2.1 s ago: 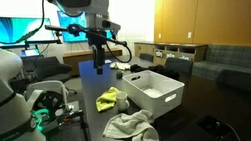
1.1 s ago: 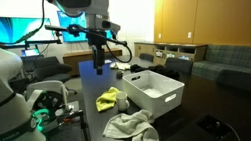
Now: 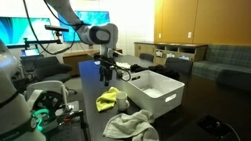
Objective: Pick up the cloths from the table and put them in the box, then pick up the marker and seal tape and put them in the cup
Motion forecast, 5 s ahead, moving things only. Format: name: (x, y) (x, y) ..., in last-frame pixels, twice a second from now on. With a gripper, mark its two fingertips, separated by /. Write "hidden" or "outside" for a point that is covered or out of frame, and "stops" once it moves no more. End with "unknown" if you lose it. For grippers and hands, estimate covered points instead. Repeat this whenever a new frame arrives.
gripper: (107, 86)/(102, 82) (113, 84)/(110, 79) (114, 83)/(112, 80) (114, 84)/(112, 82) (115, 85)/(113, 82) (115, 89)/(112, 85) (114, 91)/(111, 88) (117, 92)/(113, 89) (119, 93)/(115, 89) (118, 94)/(115, 92) (116, 94)/(116, 94)

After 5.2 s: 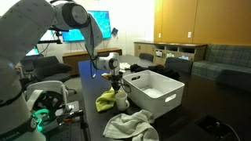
yellow cloth: (108, 99) (110, 96) (113, 87) (113, 76) (117, 68) (126, 63) (131, 64) (138, 69) (149, 84) (153, 93) (154, 93)
gripper: (116, 94)/(116, 94) (118, 89)/(118, 89) (117, 77)/(116, 76) (113, 63)/(113, 63) (117, 54)/(117, 54) (128, 47)/(128, 47) (131, 51)/(131, 51) (140, 56)/(140, 56) (150, 59)/(150, 58) (147, 65)/(145, 64) (134, 74)/(130, 73)

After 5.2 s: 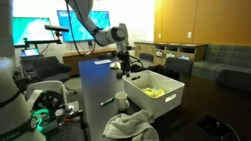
gripper: (128, 77)/(125, 75) (114, 82)/(110, 80) (106, 91)/(102, 88) (101, 99)/(97, 95) (100, 101)/(95, 96) (99, 103)/(95, 98) (101, 104)/(97, 99) (105, 104)/(100, 98) (105, 104)/(101, 100) (105, 105)/(102, 102) (105, 104)/(104, 103)

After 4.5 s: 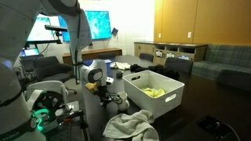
green marker: (107, 101) (107, 101) (107, 101) (104, 97) (102, 93) (105, 87) (110, 82) (114, 83) (118, 86) (120, 90) (118, 89)
gripper: (105, 105)/(102, 102) (105, 104)/(104, 103) (105, 104)/(103, 103) (102, 100)/(100, 100) (101, 97)/(99, 96) (103, 90)/(101, 89) (108, 83)/(107, 83) (113, 85)/(112, 84) (117, 90)/(116, 88) (116, 94)/(116, 92) (114, 93)/(114, 92)

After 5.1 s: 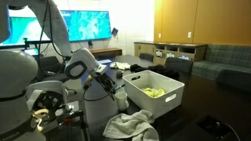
green marker: (117, 89) (118, 87) (121, 86) (119, 83) (115, 82) (110, 79) (101, 65) (100, 60) (104, 61) (110, 65) (113, 68)
gripper: (114, 93)/(114, 91) (115, 92)/(115, 90) (119, 91)/(118, 89) (114, 86)/(113, 85) (111, 87)/(110, 86) (107, 82)/(106, 81) (97, 68)/(97, 66) (94, 60)/(94, 58) (98, 63)/(98, 60) (106, 65)/(107, 63) (107, 67)/(108, 66)

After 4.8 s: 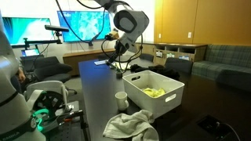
green marker: (113, 67) (112, 69) (114, 72) (115, 74) (117, 77) (117, 81) (118, 84) (121, 87) (124, 90) (124, 92) (121, 94)
gripper: (108, 66)/(109, 64) (106, 68)/(107, 67) (108, 68)/(109, 67) (111, 70)/(112, 69) (112, 74)/(114, 73) (113, 77)/(115, 77) (114, 82)/(116, 81) (118, 86)/(120, 85) (119, 87)/(121, 86) (119, 88)/(121, 86) (116, 91)/(122, 85)

